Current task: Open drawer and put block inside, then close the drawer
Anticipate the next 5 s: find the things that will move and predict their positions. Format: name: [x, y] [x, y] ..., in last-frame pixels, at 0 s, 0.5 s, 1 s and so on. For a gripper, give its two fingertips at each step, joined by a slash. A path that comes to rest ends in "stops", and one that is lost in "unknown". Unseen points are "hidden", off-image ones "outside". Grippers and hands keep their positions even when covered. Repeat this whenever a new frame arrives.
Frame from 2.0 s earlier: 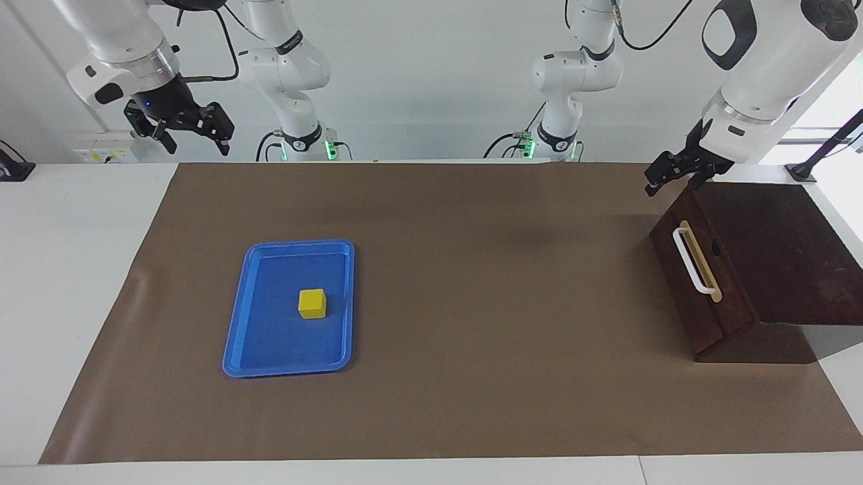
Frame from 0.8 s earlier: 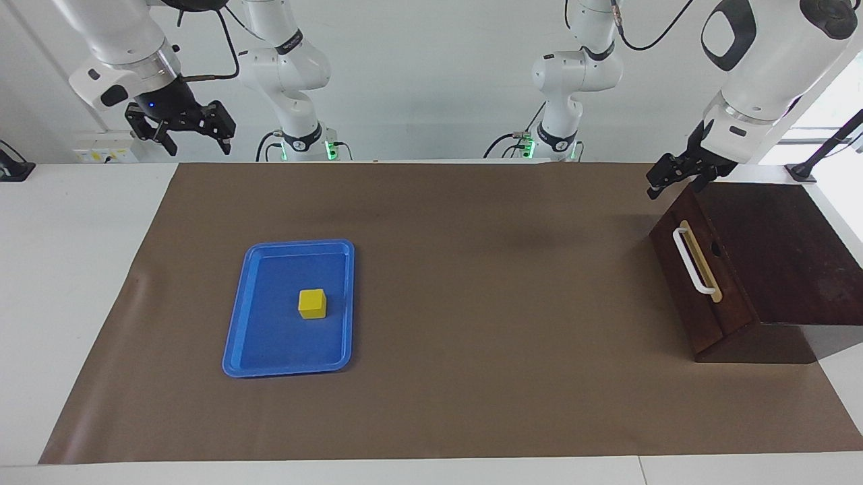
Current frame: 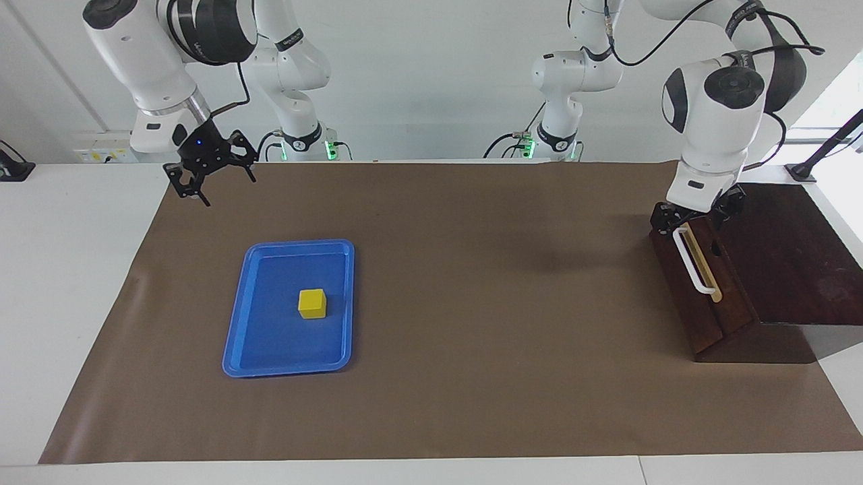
yellow block: [313, 303] [313, 303] [313, 303] [313, 303] [313, 303] [313, 303] [313, 303] [313, 300] [314, 297] [328, 287] [390, 265]
wooden drawer with white handle: [748, 265] [748, 265] [748, 265] [744, 265] [710, 265] [685, 265] stops
robot's left gripper: [662, 259]/[707, 249] [666, 278]/[712, 269] [658, 280]/[702, 273] [652, 285]/[695, 276] [608, 288]/[649, 278] [588, 285]/[627, 275] [593, 277]/[632, 265] [592, 259]/[629, 241] [603, 245]/[616, 215] [608, 247]/[603, 212] [588, 258]/[576, 220]
robot's right gripper: [235, 223]/[267, 195] [262, 260]/[277, 227] [280, 281]/[289, 249] [290, 309]/[297, 275] [298, 313]/[302, 280] [299, 313]/[303, 280] [308, 312]/[310, 280] [309, 310]/[310, 288] [309, 309]/[310, 291] [322, 298]/[324, 278] [400, 269]/[401, 247]

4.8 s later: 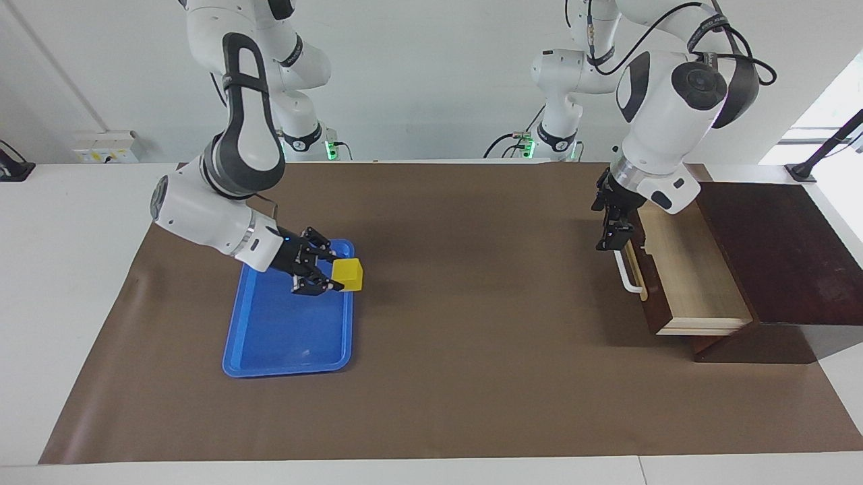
yellow block: [347, 275] [439, 254] [483, 242] [489, 239] [489, 238] [489, 237] [490, 237] [516, 237] [618, 233] [685, 242] [676, 247]
robot's left gripper: [600, 252]/[593, 215] [560, 253]/[547, 216] [531, 252]/[520, 216] [511, 252]/[503, 217] [502, 249]/[495, 216] [501, 248]/[497, 228] [501, 248]/[497, 228] [553, 245]/[547, 224] [672, 238]/[663, 216] [700, 253]/[691, 233] [681, 258]/[674, 239]
robot's right gripper: [358, 280]/[359, 259] [440, 265]/[441, 244] [479, 253]/[479, 234] [484, 250]/[482, 231] [486, 249]/[483, 230] [485, 248]/[483, 229] [484, 252]/[483, 222] [478, 254]/[479, 221] [432, 263]/[441, 224] [336, 256]/[360, 219] [255, 240]/[289, 208]

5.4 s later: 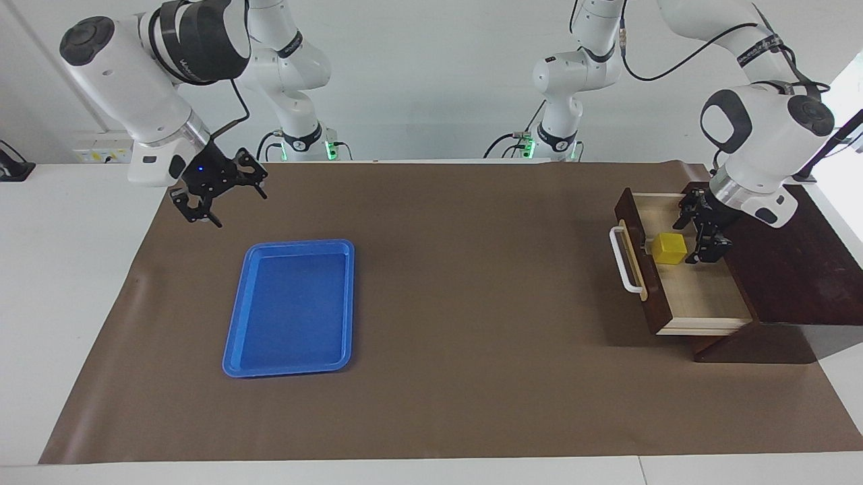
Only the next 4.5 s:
yellow block: [669, 248] [669, 248] [669, 248] [696, 248] hidden hidden hidden hidden hidden hidden
wooden drawer with white handle: [682, 265] [682, 265] [683, 265] [713, 265] [746, 265] stops
robot's left gripper: [691, 260]/[679, 231] [645, 262]/[633, 226] [642, 276]/[629, 241] [679, 273]/[665, 239] [715, 268]/[700, 235] [698, 254]/[695, 220] [676, 212]/[700, 189] [654, 193]/[689, 179] [647, 192]/[687, 185] [640, 190]/[681, 184]
robot's right gripper: [222, 224]/[263, 198] [204, 191]/[250, 181] [194, 172]/[240, 173] [189, 173]/[236, 172] [184, 173]/[231, 172] [174, 173]/[223, 173] stops

